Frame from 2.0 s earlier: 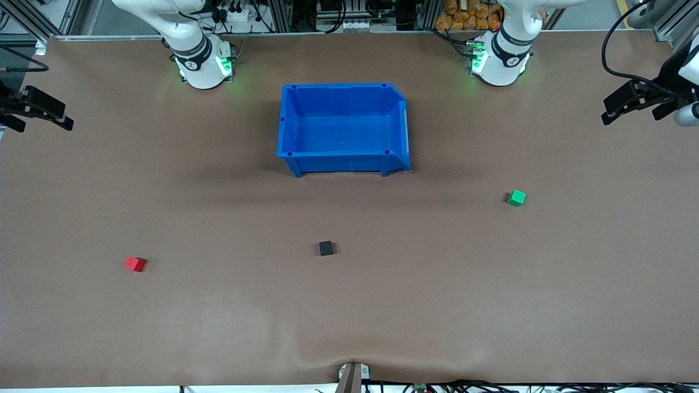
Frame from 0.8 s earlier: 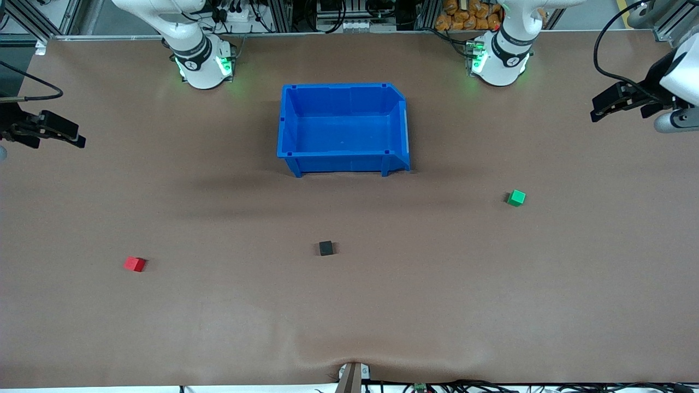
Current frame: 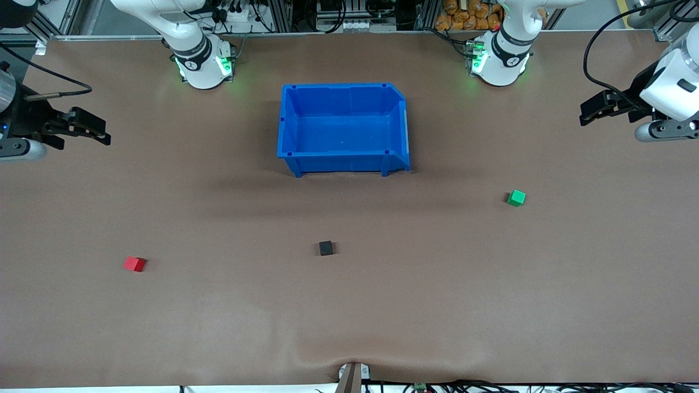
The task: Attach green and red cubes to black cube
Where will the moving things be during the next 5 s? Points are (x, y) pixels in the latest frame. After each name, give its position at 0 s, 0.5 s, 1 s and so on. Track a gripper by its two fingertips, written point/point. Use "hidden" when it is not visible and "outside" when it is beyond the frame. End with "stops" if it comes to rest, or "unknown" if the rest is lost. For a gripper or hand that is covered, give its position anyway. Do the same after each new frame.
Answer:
robot's left gripper: (585, 126)/(631, 123) (584, 137)/(628, 132) (578, 155)/(619, 150) (573, 166)/(611, 161) (564, 179)/(599, 173) (555, 187)/(586, 180) (540, 199)/(566, 186) (534, 208)/(554, 190) (526, 209)/(540, 188) (522, 208)/(534, 188) (521, 207)/(531, 189)
robot's right gripper: (65, 145)/(108, 141) (61, 145)/(103, 142) (51, 182)/(92, 183) (80, 212)/(115, 218) (108, 237)/(138, 244) (118, 249)/(145, 257) (117, 254)/(144, 261) (120, 256)/(146, 264) (122, 258)/(148, 264) (135, 260)/(147, 263) (131, 259)/(143, 257)

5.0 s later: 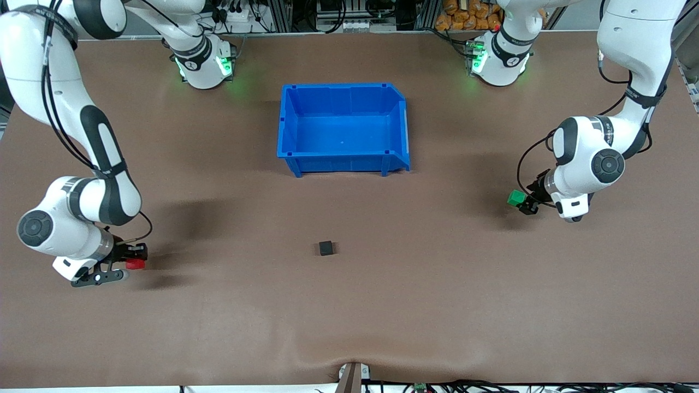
red cube: (135, 262) hidden hidden hidden hidden hidden hidden hidden (317, 248) stops
green cube: (517, 198) (517, 198) (517, 198) (516, 200) (512, 206) (498, 218) (483, 231) (452, 238) (410, 248) (383, 252) (357, 257)
robot's left gripper: (521, 207)/(531, 189) (520, 206)/(528, 189) (519, 206)/(527, 190) (519, 207)/(523, 196) (517, 212)/(520, 202) (505, 225)/(506, 214) (488, 237)/(489, 225) (458, 243)/(458, 231) (416, 252)/(415, 240) (385, 256)/(385, 244) (363, 262)/(363, 249)
robot's right gripper: (131, 259)/(143, 257) (145, 263)/(155, 251) (214, 265)/(217, 251) (273, 264)/(273, 251) (292, 260)/(294, 248) (303, 259)/(305, 247) (314, 255)/(317, 237) (305, 252)/(309, 223) (257, 241)/(265, 212) (189, 222)/(203, 193) (126, 218)/(149, 192)

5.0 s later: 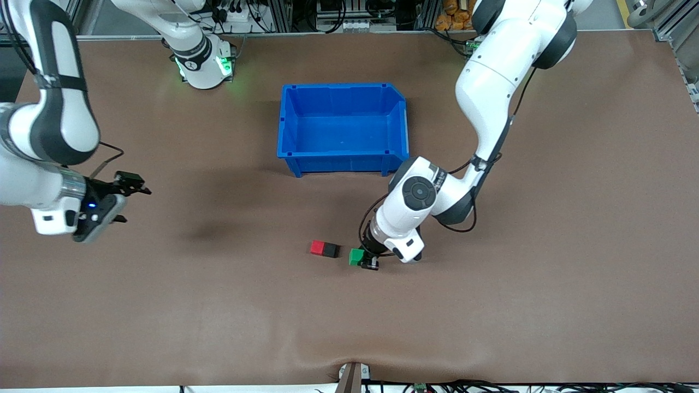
green cube: (357, 257) (349, 254) (343, 251) stops
robot's left gripper: (363, 262)/(363, 249) (352, 259)/(353, 247) (348, 255)/(349, 243) (345, 252)/(346, 241) (344, 250)/(345, 238) (345, 247)/(349, 220) (350, 250)/(354, 221) (361, 251)/(367, 220) (403, 232)/(421, 201) (472, 209)/(496, 179) (550, 179)/(584, 157)
robot's right gripper: (126, 218)/(149, 192) (86, 204)/(115, 186) (53, 190)/(87, 179) (41, 158)/(78, 151) (45, 144)/(82, 141) (44, 143)/(82, 141) (44, 143)/(85, 141) (37, 145)/(79, 145) (32, 145)/(75, 145) (18, 142)/(60, 143) (14, 135)/(55, 137)

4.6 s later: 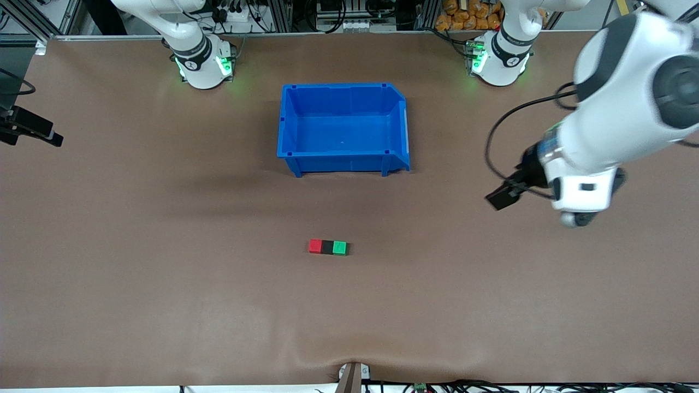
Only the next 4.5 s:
robot's left gripper: (492, 201)/(520, 172) (567, 169)/(604, 152) (593, 142)/(636, 132) (603, 137)/(648, 128) (614, 138)/(660, 128) (616, 138)/(664, 130) (616, 141)/(666, 135) (609, 140)/(658, 135) (601, 125)/(649, 120) (611, 124)/(659, 118)
robot's right gripper: (18, 141)/(60, 142) (13, 134)/(53, 137) (12, 134)/(54, 136) (16, 132)/(57, 134) (17, 130)/(58, 132) (13, 128)/(55, 130) (10, 121)/(52, 124) stops

